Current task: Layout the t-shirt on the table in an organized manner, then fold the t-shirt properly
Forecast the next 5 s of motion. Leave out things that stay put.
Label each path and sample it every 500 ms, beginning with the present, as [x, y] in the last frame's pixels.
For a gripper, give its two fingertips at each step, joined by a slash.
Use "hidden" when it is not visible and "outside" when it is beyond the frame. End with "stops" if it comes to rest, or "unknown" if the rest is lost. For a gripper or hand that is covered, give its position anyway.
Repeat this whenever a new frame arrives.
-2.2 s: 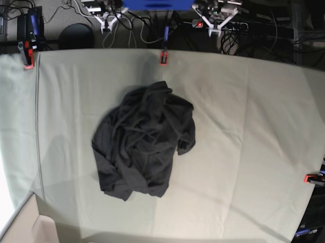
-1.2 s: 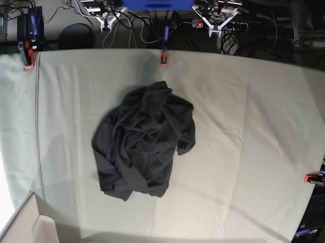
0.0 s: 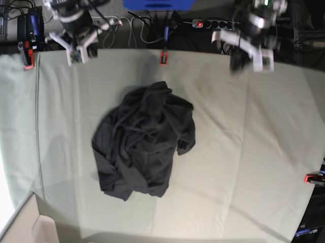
dark grey t-shirt: [143, 142] [143, 142] [142, 142] [149, 138] [161, 138] [174, 138] [187, 138] stops
robot's left gripper: [234, 66]/[233, 66] [217, 106]/[204, 108] [194, 115]/[181, 115] [226, 120]/[226, 120] [316, 109]/[315, 110] [320, 97]/[320, 98] [321, 93]/[320, 94] [320, 93]/[320, 93] [323, 98]/[323, 99] [321, 100]/[320, 100] [320, 99]/[320, 100]
robot's right gripper: [93, 52]/[92, 52] [117, 55]/[102, 58] [115, 47]/[100, 51] [115, 48]/[100, 52] [125, 55]/[109, 59] [120, 112]/[102, 116] [132, 164]/[110, 167] [143, 164]/[123, 167] [115, 178]/[114, 178] [141, 172]/[122, 173] [151, 162]/[131, 164]

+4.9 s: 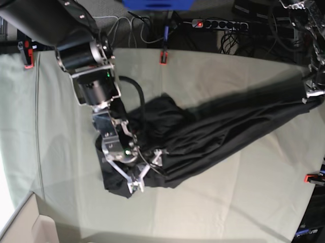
dark grey t-shirt: [187, 139] [187, 139] [184, 135] [175, 126] [160, 164] [154, 197] [163, 212] [158, 197] [155, 167] [152, 140] [151, 133]
robot's left gripper: [320, 99]/[320, 99] [321, 102]/[321, 102] [320, 103]/[320, 103] [324, 107]/[323, 108] [308, 169]/[308, 169] outside outside outside [292, 115]/[291, 116] [301, 92]/[301, 92] [294, 77]/[294, 78]
robot's right gripper: [152, 164]/[131, 166] [137, 182]/[135, 182] [83, 129]/[81, 128] [95, 73]/[93, 72] [66, 152]/[64, 152] outside outside [28, 227]/[26, 227] [51, 113]/[50, 113] [47, 85]/[46, 85] [40, 74]/[39, 74]

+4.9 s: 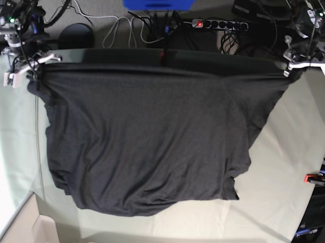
dark grey t-shirt: [152, 133] [150, 135] [149, 135] [149, 135] [150, 136] [152, 136] [162, 136] [168, 133] stops
robot's left gripper: [293, 77]/[293, 77] [296, 78]/[296, 79] [302, 97]/[298, 104] [297, 96]/[293, 103] [281, 76]/[278, 83] [268, 110]/[266, 118] [229, 173]/[224, 179] [268, 157]/[264, 164] [236, 105]/[233, 112] [252, 100]/[248, 106] [279, 86]/[275, 92]
robot's right gripper: [39, 77]/[38, 77] [43, 73]/[33, 71] [42, 115]/[30, 113] [51, 147]/[37, 142] [69, 137]/[55, 133] [85, 119]/[84, 119] [171, 105]/[170, 106] [178, 102]/[166, 110] [138, 132]/[121, 138] [132, 160]/[118, 162] [140, 159]/[127, 159]

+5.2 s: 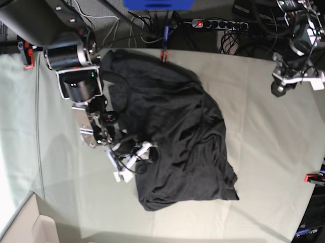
dark grey t-shirt: [170, 132] [128, 144] [110, 147] [106, 145] [110, 143] [119, 141] [126, 138] [123, 134] [123, 134] [126, 137] [167, 138]
robot's left gripper: [279, 88]/[276, 94] [276, 97]/[272, 104] [175, 124]/[168, 128] [132, 108]/[123, 109] [127, 113]/[126, 113] [260, 145]/[260, 145] [275, 143]/[274, 143] [181, 148]/[161, 156] [146, 134]/[122, 134] [141, 137]/[140, 137] [248, 152]/[247, 152]
robot's right gripper: [153, 154]/[140, 155] [100, 166]/[99, 166] [57, 146]/[56, 146] [54, 135]/[52, 134] [55, 127]/[54, 127] [75, 116]/[74, 116] [110, 108]/[102, 108] [68, 99]/[58, 97] [69, 93]/[59, 91] [67, 94]/[56, 92] [68, 102]/[57, 101]

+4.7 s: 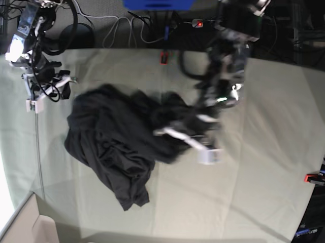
dark grey t-shirt: [127, 139] [186, 136] [211, 127] [210, 126] [211, 128] [211, 128] [211, 128] [211, 128] [217, 145] [153, 212] [156, 202]
robot's left gripper: [171, 152]/[171, 152] [294, 145]/[294, 145] outside [324, 112]/[324, 112] [324, 128]/[324, 128] [324, 128]/[324, 128] [319, 128]/[319, 128] [319, 128]/[319, 128] [304, 159]/[304, 160] outside [258, 236]/[258, 237]
robot's right gripper: [67, 95]/[57, 94] [73, 112]/[63, 110] [125, 110]/[108, 109] [162, 99]/[144, 102] [170, 100]/[170, 100] [156, 93]/[143, 96] [172, 94]/[157, 99] [178, 95]/[164, 99] [153, 138]/[152, 139] outside [62, 225]/[61, 226]

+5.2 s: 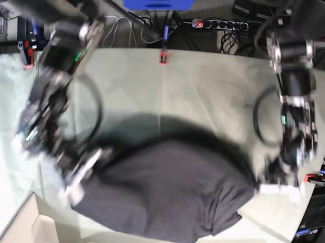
dark grey t-shirt: [167, 189] [167, 171] [166, 167] [166, 165] [166, 165] [165, 166] [158, 168] [152, 170] stops
robot's left gripper: [259, 191]/[259, 191] [272, 134]/[272, 134] [282, 119]/[277, 130] [283, 96]/[280, 108] [261, 113]/[255, 124] [246, 134]/[246, 135] [242, 172]/[242, 172] [207, 186]/[206, 186] [204, 183]/[183, 186] [226, 162]/[206, 165] [227, 156]/[208, 159]
robot's right gripper: [96, 180]/[95, 180] [105, 124]/[104, 124] [109, 118]/[96, 121] [111, 97]/[97, 100] [111, 91]/[98, 94] stops

